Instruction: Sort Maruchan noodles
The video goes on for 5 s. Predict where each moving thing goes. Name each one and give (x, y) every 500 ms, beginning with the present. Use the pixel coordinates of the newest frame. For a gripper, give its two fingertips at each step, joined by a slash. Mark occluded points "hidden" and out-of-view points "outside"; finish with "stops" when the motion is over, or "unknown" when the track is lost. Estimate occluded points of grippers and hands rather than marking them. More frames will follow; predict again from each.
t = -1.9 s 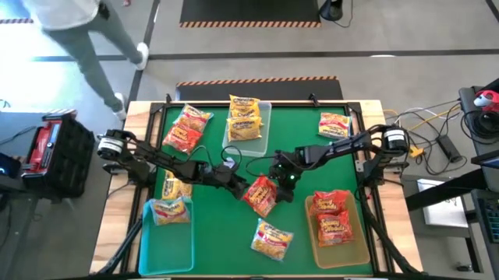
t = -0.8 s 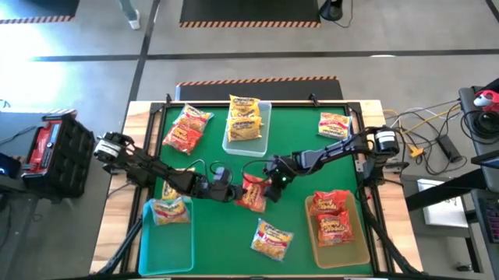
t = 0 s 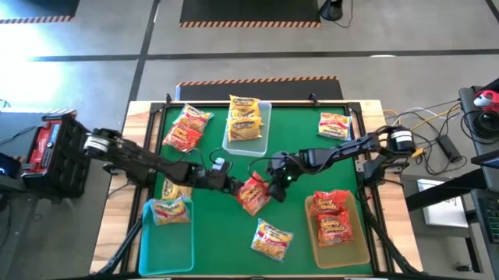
red noodle packet: (254, 194) (255, 197) (256, 199) (256, 199) (257, 198) (257, 201) (257, 201) (258, 200) (259, 200) stops
robot's left gripper: (240, 182)/(244, 184) (234, 202)/(239, 201) (239, 203)/(245, 203) (240, 203)/(246, 203) (244, 196)/(250, 197) (244, 203)/(250, 203) (244, 201)/(251, 202) (249, 195)/(254, 196) (250, 197)/(254, 198) (252, 198)/(255, 200) (256, 198)/(259, 202)

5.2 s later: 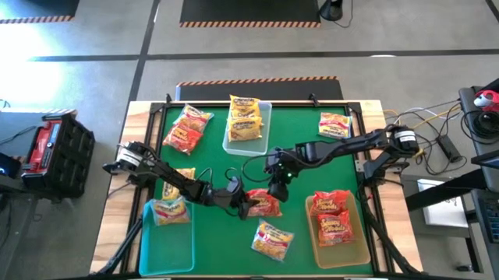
red noodle packet: (262, 203) (264, 202) (264, 202) (265, 201) (266, 199) (273, 194) (281, 195) (306, 209) (340, 241) stops
robot's left gripper: (257, 197)/(259, 201) (259, 197)/(261, 202) (261, 194)/(262, 199) (261, 193)/(263, 198) (261, 194)/(263, 198) (259, 194)/(262, 200) (257, 192)/(260, 197) (256, 193)/(259, 199) (257, 201)/(260, 207) (260, 210)/(263, 214) (257, 198)/(260, 203)
robot's right gripper: (268, 193)/(269, 186) (266, 195)/(266, 187) (267, 202)/(268, 195) (267, 202)/(267, 197) (267, 200)/(267, 195) (275, 191)/(275, 187) (283, 194)/(283, 190) (312, 209)/(312, 204) (344, 226)/(343, 220) (319, 221)/(318, 215) (291, 203)/(292, 197)

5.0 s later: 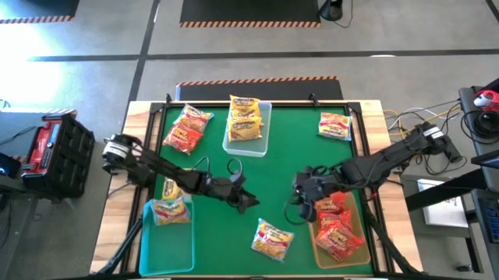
yellow noodle packet: (178, 184) (178, 184) (178, 184) (179, 185) (188, 186) (196, 187) (205, 189) (214, 192) (222, 193) (230, 194) (238, 194)
robot's left gripper: (257, 198)/(260, 203) (226, 183)/(230, 190) (199, 175)/(204, 180) (177, 170)/(184, 175) (176, 177)/(183, 181) (177, 182)/(183, 187) (207, 187)/(211, 194) (207, 191)/(212, 196) (213, 195)/(218, 200) (232, 189)/(232, 197) (227, 202)/(233, 204)
robot's right gripper: (291, 203)/(292, 197) (276, 189)/(278, 183) (270, 192)/(272, 187) (263, 195)/(265, 190) (267, 197)/(268, 193) (270, 200)/(271, 194) (272, 201)/(272, 196) (271, 200)/(272, 195) (270, 198)/(271, 192) (269, 195)/(270, 189) (265, 185)/(267, 181)

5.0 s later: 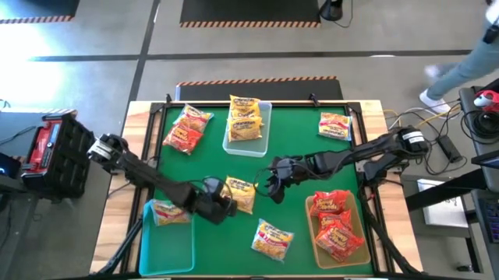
robot's left gripper: (227, 202)/(233, 204) (228, 205)/(234, 204) (222, 202)/(228, 201) (225, 204)/(231, 203) (226, 193)/(232, 192) (230, 185)/(235, 190) (238, 194)/(244, 198) (231, 197)/(237, 197) (229, 201)/(236, 201) stops
robot's right gripper: (265, 185)/(267, 181) (254, 182)/(256, 178) (253, 182)/(256, 177) (251, 174)/(256, 169) (251, 173)/(256, 168) (252, 174)/(256, 169) (255, 177)/(259, 172) (252, 181)/(256, 176) (249, 186)/(252, 182) (243, 189)/(246, 185) (239, 195)/(242, 191)

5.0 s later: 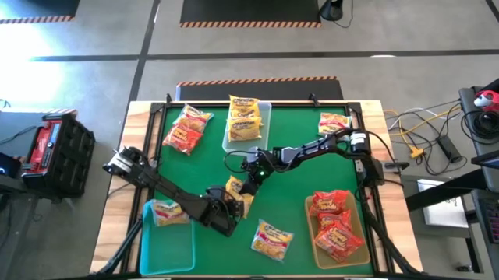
yellow noodle packet: (237, 197) (240, 194) (243, 191) stops
robot's left gripper: (227, 202)/(233, 203) (227, 201)/(233, 202) (228, 199)/(234, 200) (230, 203)/(236, 204) (234, 198)/(240, 198) (233, 203)/(239, 202) (240, 192)/(246, 193) (238, 201)/(245, 202) stops
robot's right gripper: (239, 195)/(242, 191) (241, 195)/(243, 192) (245, 183)/(246, 180) (249, 177)/(250, 173) (254, 177)/(256, 173) (255, 175)/(258, 171) (254, 174)/(256, 171) (253, 174)/(256, 170) (254, 172)/(257, 169) (253, 177)/(257, 172) (251, 181)/(254, 177)

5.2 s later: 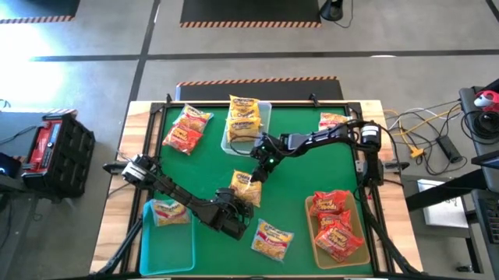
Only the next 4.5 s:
robot's left gripper: (235, 202)/(241, 203) (235, 201)/(242, 202) (237, 202)/(243, 203) (238, 201)/(245, 203) (238, 202)/(245, 203) (241, 202)/(247, 204) (239, 200)/(246, 201) (240, 201)/(247, 203) (241, 200)/(247, 201) (242, 195)/(248, 196)
robot's right gripper: (251, 181)/(254, 176) (251, 188)/(254, 183) (252, 190)/(254, 186) (252, 192)/(255, 188) (253, 191)/(254, 189) (253, 191)/(255, 188) (253, 194)/(256, 190) (254, 192)/(255, 189) (254, 191)/(254, 189) (252, 186)/(253, 184)

